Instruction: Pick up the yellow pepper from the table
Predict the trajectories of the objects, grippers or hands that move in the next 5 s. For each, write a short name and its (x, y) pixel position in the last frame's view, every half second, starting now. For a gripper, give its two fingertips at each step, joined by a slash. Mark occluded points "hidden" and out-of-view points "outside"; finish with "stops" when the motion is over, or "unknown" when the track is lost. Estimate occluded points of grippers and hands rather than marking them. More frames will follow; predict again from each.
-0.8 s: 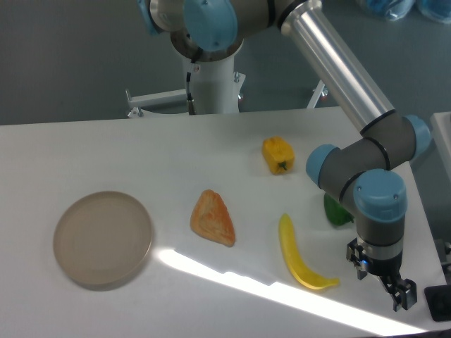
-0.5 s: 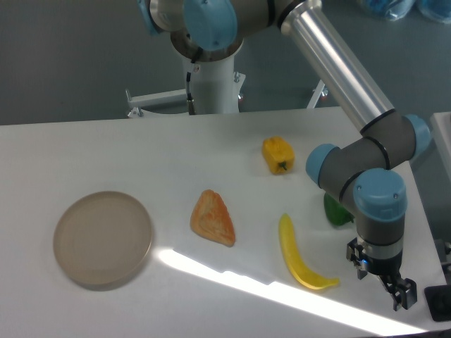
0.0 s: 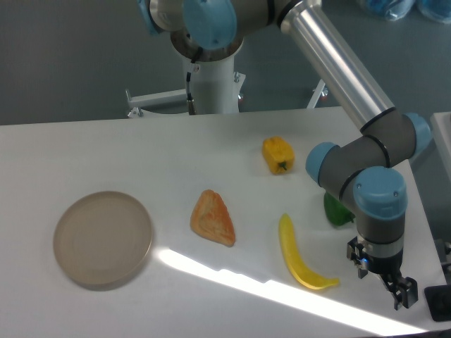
yellow bell pepper: (278, 155) (278, 155) (278, 155) (278, 155) (278, 155) (278, 155) (278, 155) (279, 155) (278, 156) (279, 158) (303, 157)
gripper: (402, 308)/(367, 277) (403, 302)/(365, 275) (403, 263)/(359, 246) (383, 168)/(340, 161) (337, 140)/(300, 139) (309, 141)/(275, 139) (302, 146)/(268, 145) (301, 150)/(267, 149) (291, 156)/(262, 154) (285, 158)/(271, 157) (309, 158)/(295, 158)

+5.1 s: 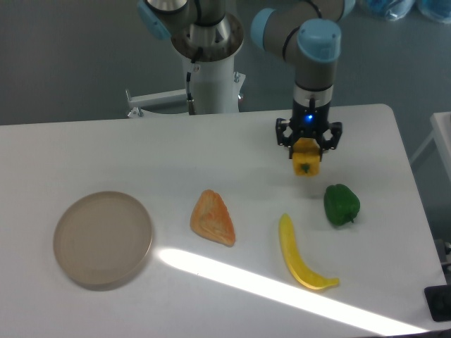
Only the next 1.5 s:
yellow bell pepper: (306, 157) (316, 174) (323, 190) (321, 201)
gripper: (313, 159)/(299, 158) (339, 166)/(325, 162) (332, 197)/(318, 191) (331, 205)/(318, 198)

